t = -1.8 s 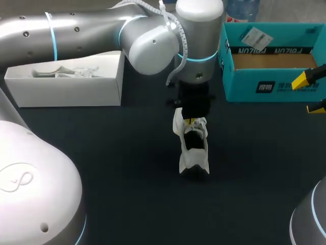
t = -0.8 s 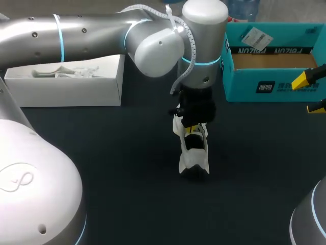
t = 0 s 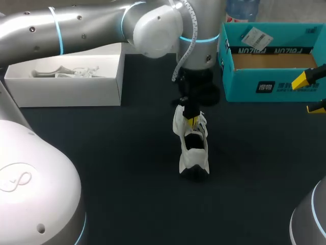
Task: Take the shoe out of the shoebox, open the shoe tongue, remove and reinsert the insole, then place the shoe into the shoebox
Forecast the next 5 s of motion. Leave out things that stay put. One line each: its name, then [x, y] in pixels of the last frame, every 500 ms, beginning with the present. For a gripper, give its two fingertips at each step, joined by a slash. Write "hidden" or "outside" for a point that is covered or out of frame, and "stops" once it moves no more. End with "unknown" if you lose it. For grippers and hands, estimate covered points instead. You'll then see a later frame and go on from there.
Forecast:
white sneaker with dark logo: [192, 141] [192, 141] [192, 141] [192, 141] [192, 141] [192, 141] [192, 141] [192, 138] [193, 129] [193, 120] [193, 102]
robot's left gripper: [191, 124]/[191, 124] [192, 127]/[192, 127] [190, 129]/[190, 130] [191, 133]/[190, 140] [198, 141]/[195, 162] [197, 151]/[197, 173] [195, 156]/[196, 178] [196, 164]/[197, 176] [194, 168]/[194, 172] [195, 153]/[195, 157] [194, 132]/[194, 136]

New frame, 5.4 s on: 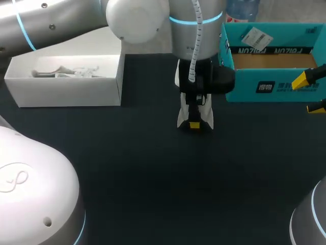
white sneaker with dark logo: [195, 91] [193, 93] [182, 83] [153, 68] [117, 57] [87, 50] [62, 43] [48, 33] [44, 27] [47, 23] [51, 19]
robot's left gripper: [195, 122]/[195, 127] [193, 124]/[193, 128] [180, 110]/[179, 114] [148, 94]/[148, 98] [114, 81]/[114, 85] [83, 72]/[83, 75] [62, 62]/[62, 65] [51, 51]/[51, 53] [46, 42]/[46, 45] [42, 40]/[40, 43] [43, 39]/[41, 41]

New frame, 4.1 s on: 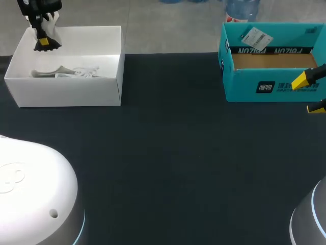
white sneaker with dark logo: [44, 26] [48, 22] [52, 18] [56, 14] [59, 19] [60, 21] [61, 23] [63, 29] [67, 39] [70, 47] [72, 53]
robot's left gripper: [45, 41]/[45, 44] [42, 39]/[41, 42] [41, 38]/[38, 40] [29, 28]/[24, 29] [26, 28]/[21, 28] [19, 23]/[14, 22] [21, 24]/[16, 23] [24, 30]/[19, 29] [30, 39]/[25, 38] [36, 49]/[31, 48] [39, 55]/[35, 55]

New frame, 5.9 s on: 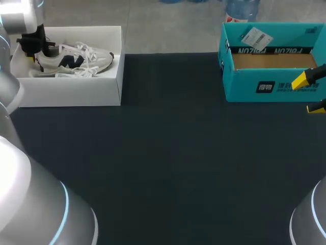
robot's left gripper: [45, 63]/[36, 62] [47, 53]/[25, 51] [39, 42]/[16, 42] [38, 38]/[15, 38] [34, 40]/[11, 40] [30, 51]/[5, 50] [27, 61]/[9, 61] [31, 63]/[7, 63] [30, 66]/[14, 65] [32, 70]/[20, 70] [39, 75]/[22, 75]

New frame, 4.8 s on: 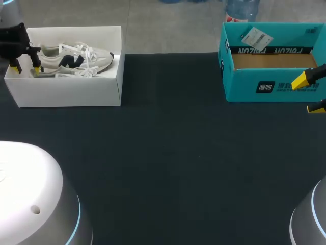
white sneaker with dark logo: [70, 82] [70, 82] [70, 82] [71, 81] [68, 79] [61, 71] [58, 63] [55, 50] [54, 45] [53, 41] [56, 42]
robot's left gripper: [37, 73]/[21, 73] [39, 78]/[23, 77] [40, 85]/[29, 84] [36, 86]/[32, 86] [33, 81]/[30, 81] [25, 73]/[21, 73] [22, 67]/[18, 67] [16, 53]/[12, 52] [10, 41]/[6, 40] [11, 41]/[7, 41] [11, 46]/[7, 46]

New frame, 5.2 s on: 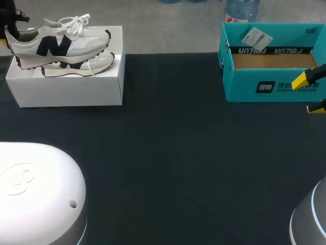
white sneaker with dark logo: [58, 44] [68, 53] [87, 67] [110, 78] [134, 93] [144, 110] [153, 128] [161, 154] [166, 169] stops
robot's left gripper: [14, 47]/[10, 46] [21, 56]/[17, 56] [40, 72]/[35, 71] [62, 82]/[57, 82] [80, 96]/[75, 96] [98, 110]/[94, 109] [101, 120]/[97, 119] [112, 146]/[108, 145] [119, 164]/[115, 163] [121, 168]/[114, 167] [132, 163]/[105, 161]

